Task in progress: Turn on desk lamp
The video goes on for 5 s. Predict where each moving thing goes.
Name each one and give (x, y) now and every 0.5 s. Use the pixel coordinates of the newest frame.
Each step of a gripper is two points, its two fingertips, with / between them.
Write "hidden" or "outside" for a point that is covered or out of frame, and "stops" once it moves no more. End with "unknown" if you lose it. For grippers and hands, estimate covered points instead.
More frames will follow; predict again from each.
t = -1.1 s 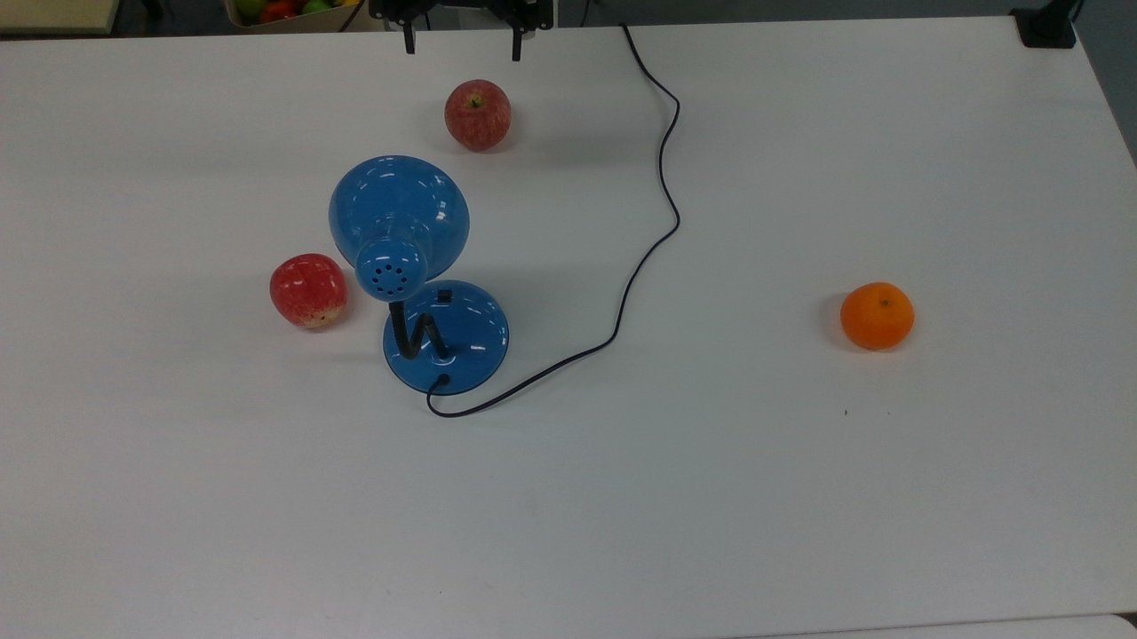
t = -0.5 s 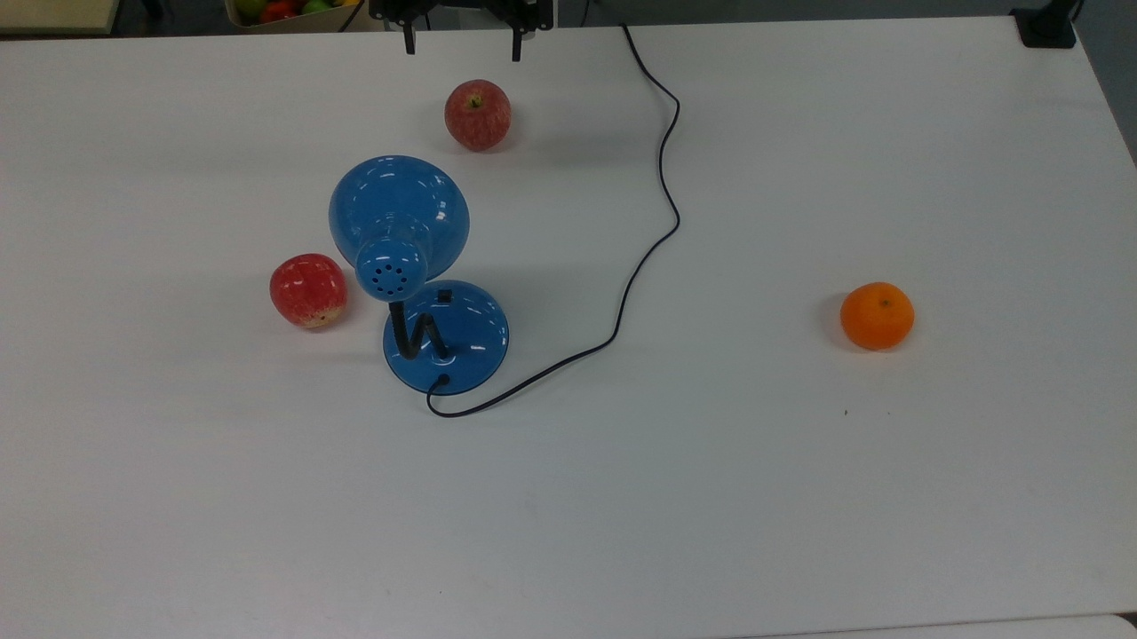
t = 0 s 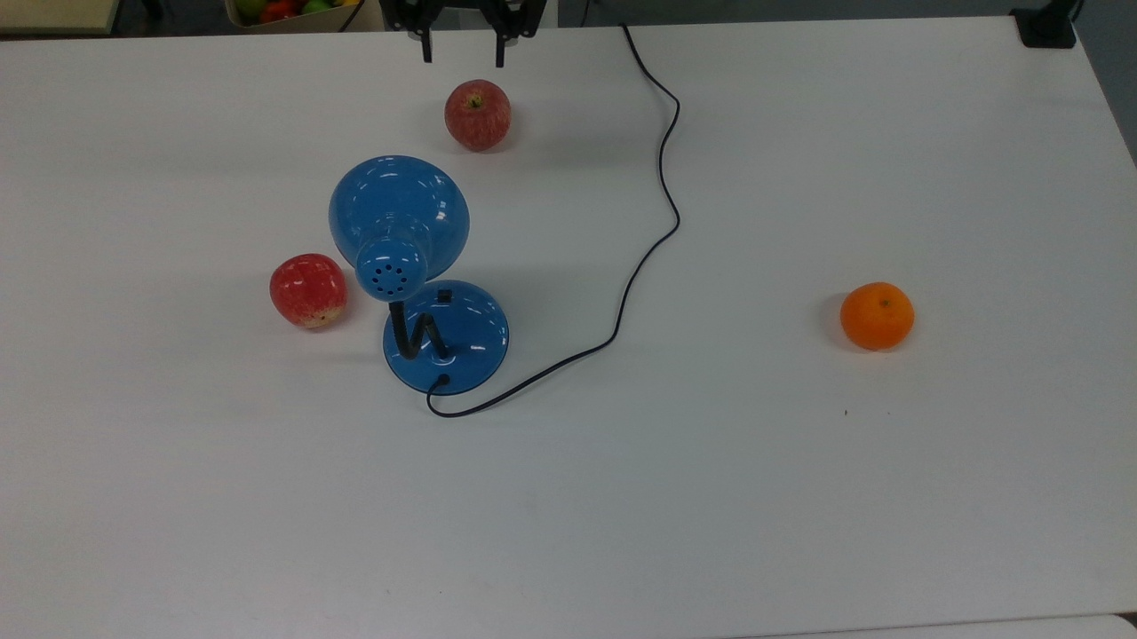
black robot gripper: (428, 60)/(499, 66) (459, 67)/(470, 67) (467, 108)/(475, 108) (470, 170)/(478, 171) (450, 229)/(459, 230) (430, 268)/(439, 270) (423, 285)/(432, 286) (425, 291)/(433, 293) (430, 296)/(437, 298) (434, 303)/(441, 305) (435, 309)/(442, 310)

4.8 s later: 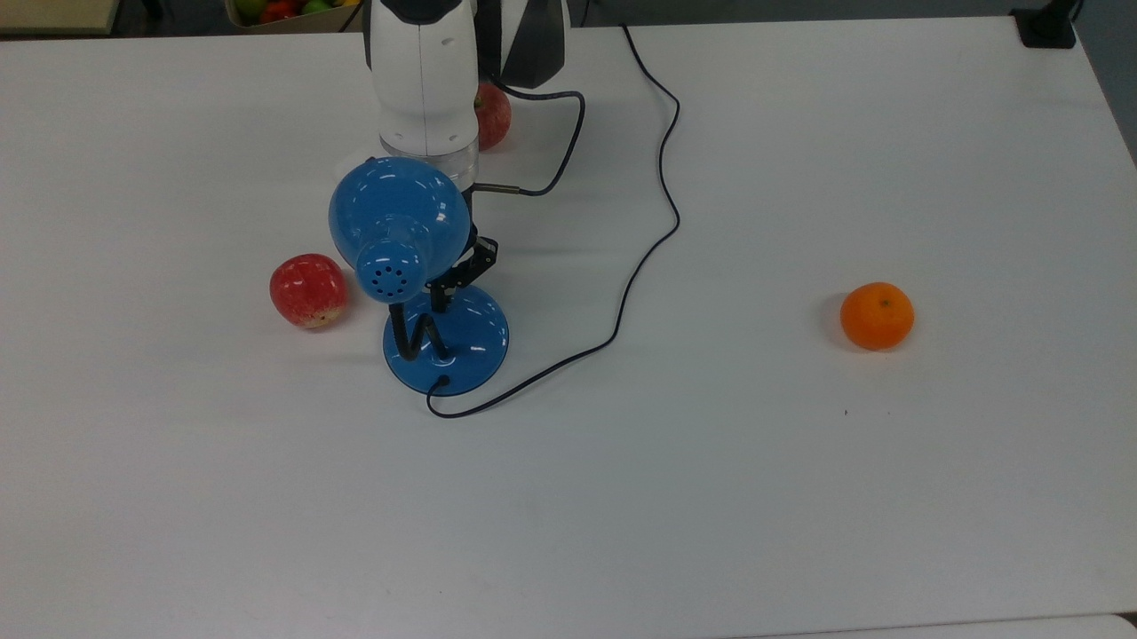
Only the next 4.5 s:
black robot gripper: (435, 311)/(442, 312) (435, 305)/(442, 307) (437, 301)/(445, 303) (439, 298)/(446, 300) (439, 300)/(446, 302) (437, 303)/(444, 305) (435, 299)/(444, 301) (429, 223)/(438, 225) (432, 139)/(439, 141) (438, 74)/(451, 76)

